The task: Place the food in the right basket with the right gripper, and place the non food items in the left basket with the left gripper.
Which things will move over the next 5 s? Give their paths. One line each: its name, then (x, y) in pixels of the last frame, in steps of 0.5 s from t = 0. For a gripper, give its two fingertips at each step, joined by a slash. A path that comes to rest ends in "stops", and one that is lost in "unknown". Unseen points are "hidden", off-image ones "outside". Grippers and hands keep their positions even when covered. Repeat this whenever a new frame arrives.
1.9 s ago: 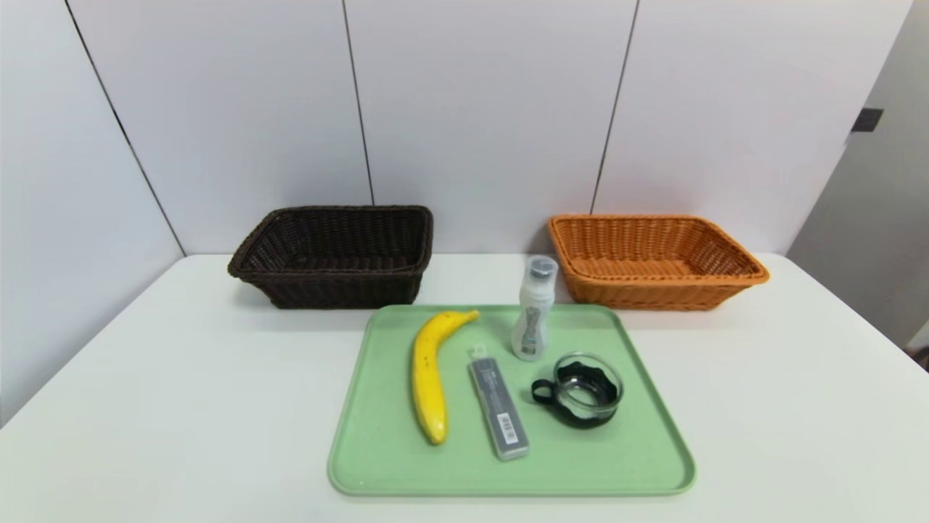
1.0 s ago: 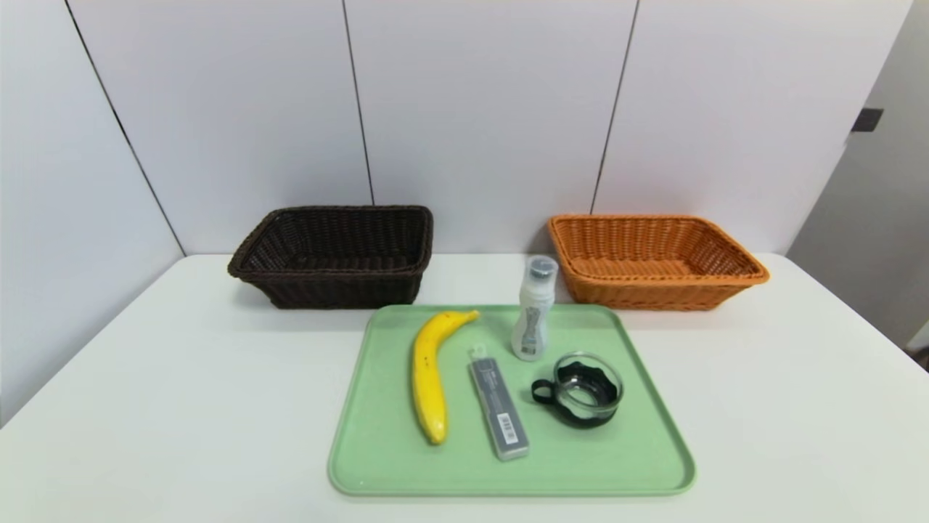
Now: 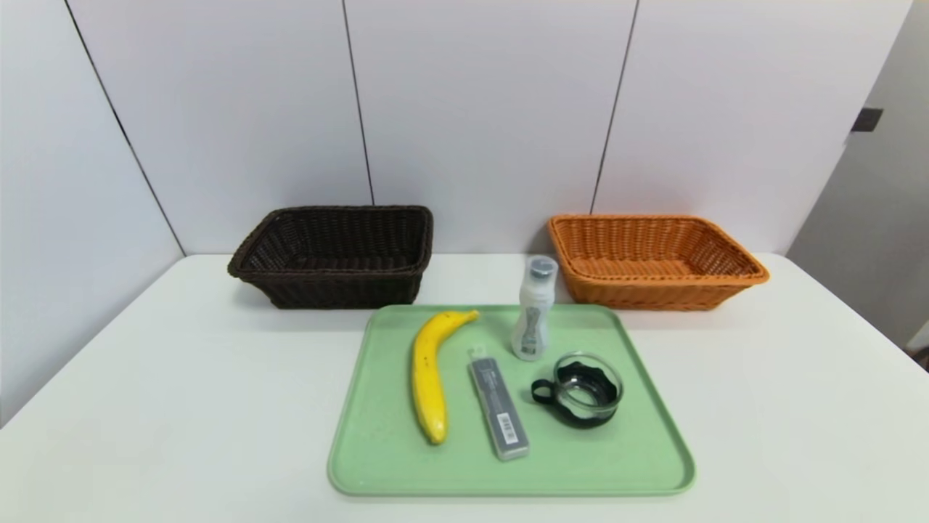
left gripper: outside (104, 406)/(104, 416) (200, 331)/(200, 340) (283, 341)/(281, 351) (364, 333)/(362, 343) (443, 330)/(442, 340) (508, 340)/(510, 349) (572, 351)/(576, 360) (592, 376)/(599, 384) (588, 371)/(598, 381) (572, 365)/(593, 384)
right gripper: outside outside (804, 301)/(804, 309) (757, 322)/(759, 330) (750, 326)/(751, 335) (746, 329)/(747, 339) (745, 337)/(747, 346) (745, 345)/(747, 354) (754, 364)/(756, 374) (765, 384)/(767, 393) (769, 392)/(771, 402)

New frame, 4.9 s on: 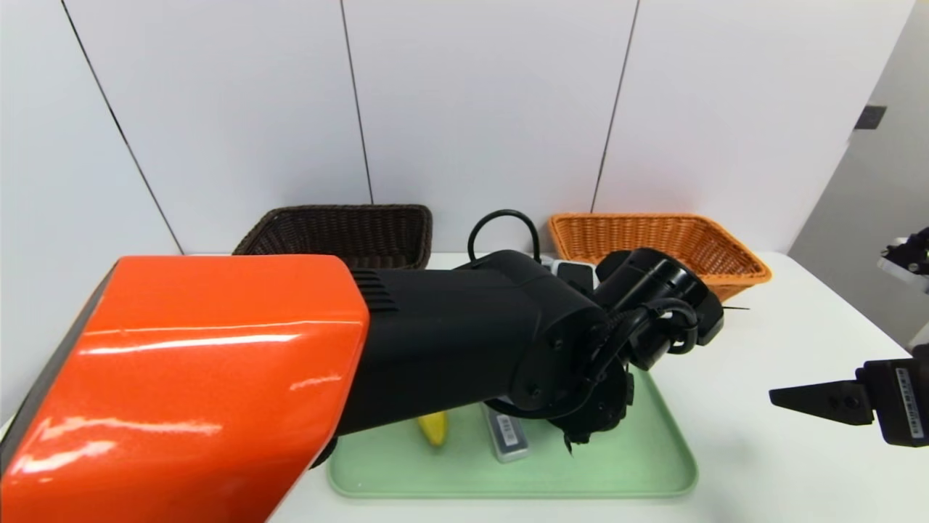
glass cup with black handle: hidden (582, 391) (582, 391) (582, 391) (582, 391) (582, 391) (578, 385) (575, 382) hidden (586, 380) (449, 275)
left gripper: (578, 366)/(595, 382) (557, 363)/(589, 388) (549, 368)/(584, 391) (549, 371)/(584, 393) (551, 377)/(580, 395) (558, 384)/(570, 393) (555, 379)/(564, 386) (554, 377)/(563, 384) (568, 381)/(577, 388) (562, 366)/(572, 375) (433, 258)/(442, 266)

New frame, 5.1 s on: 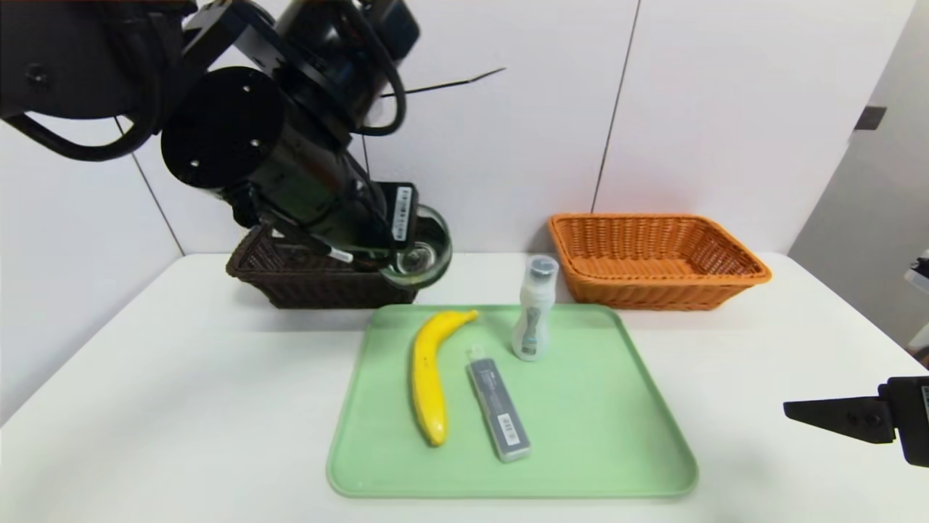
glass cup with black handle: (412, 247) (369, 230) (338, 236) (331, 253) (330, 254) (330, 254) (330, 254) hidden hidden (330, 254) (330, 254)
left gripper: (399, 230)/(408, 237) (355, 218)/(363, 224) (323, 226)/(331, 232) (313, 218)/(330, 222) (316, 175)/(339, 179) (368, 164)/(389, 171) (455, 232)/(480, 245) (503, 308)/(540, 334) (506, 298)/(569, 341) stops
right gripper: (784, 404)/(785, 414) (788, 406)/(790, 416) (790, 407)/(793, 417) (790, 409)/(793, 419) (792, 411)/(794, 422) (799, 412)/(802, 422) (809, 415)/(811, 426) stops

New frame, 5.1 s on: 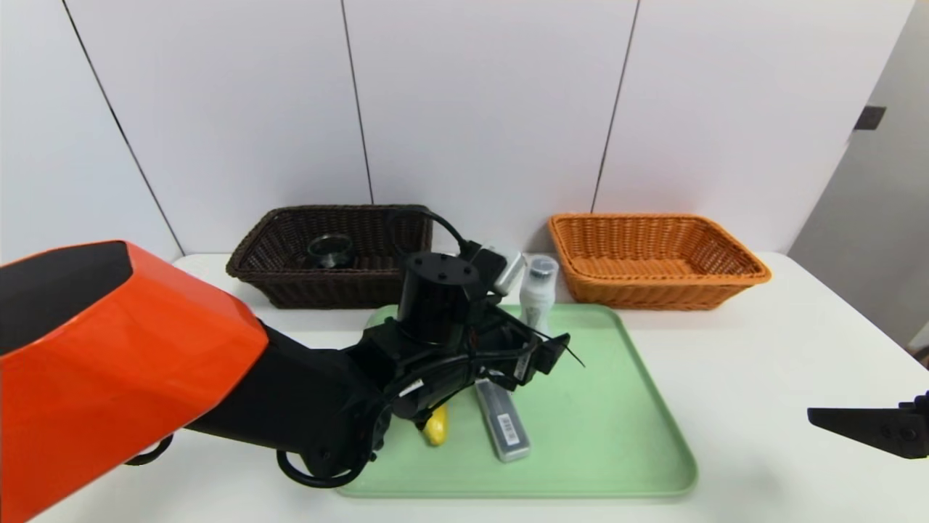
white plastic bottle: (534, 309) (534, 309) (534, 309) (536, 305) (540, 288) (522, 243) (465, 188) (380, 156) (370, 184) (378, 201) (392, 225)
left gripper: (502, 302)/(569, 337) (515, 297)/(580, 329) (520, 295)/(580, 321) (524, 296)/(566, 310) (525, 287)/(557, 299) (508, 243)/(539, 257) (451, 189)/(482, 200) (365, 157)/(397, 165) (357, 185)/(387, 191) (365, 202)/(396, 208) (369, 215)/(408, 222)

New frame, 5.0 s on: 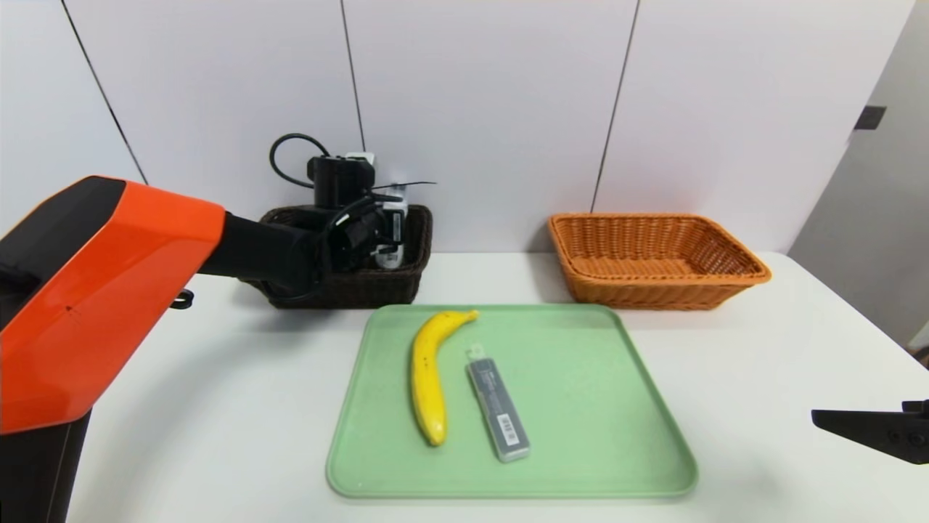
left gripper: (369, 215)/(408, 222) (358, 204)/(402, 210) (337, 166)/(379, 170) (391, 216)/(430, 226) (459, 295)/(499, 309) (497, 341)/(539, 359) (499, 357)/(541, 374) (502, 371)/(543, 394) (501, 372)/(543, 397) (510, 369)/(549, 397) (524, 357)/(555, 388)
right gripper: (810, 411)/(813, 423) (810, 414)/(813, 424) (816, 415)/(817, 427) (814, 415)/(817, 427) (813, 414)/(816, 424) (813, 417)/(816, 428) (814, 421)/(816, 432) (813, 423)/(816, 434) (813, 428)/(816, 438) (813, 430)/(816, 440) (817, 437)/(820, 449)

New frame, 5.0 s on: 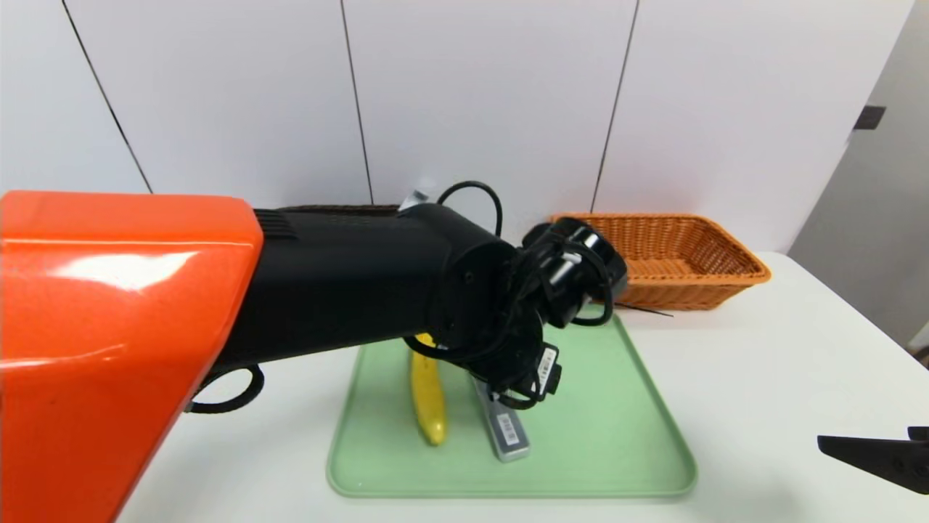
left gripper: (524, 357)/(555, 388) (524, 344)/(540, 377) (522, 356)/(518, 404) (521, 370)/(501, 427) (525, 388)/(480, 440) (528, 396)/(482, 446) (527, 388)/(482, 438) (529, 386)/(476, 433) (532, 375)/(476, 418) (532, 368)/(474, 408) (531, 369)/(471, 406)
right gripper: (817, 437)/(820, 449) (823, 435)/(824, 445) (824, 449)/(826, 460) (826, 464)/(829, 476) (824, 472)/(827, 482) (823, 483)/(826, 495) (822, 490)/(825, 502) (824, 490)/(827, 503) (830, 497)/(833, 510) (832, 504)/(835, 517) (830, 507)/(833, 519)

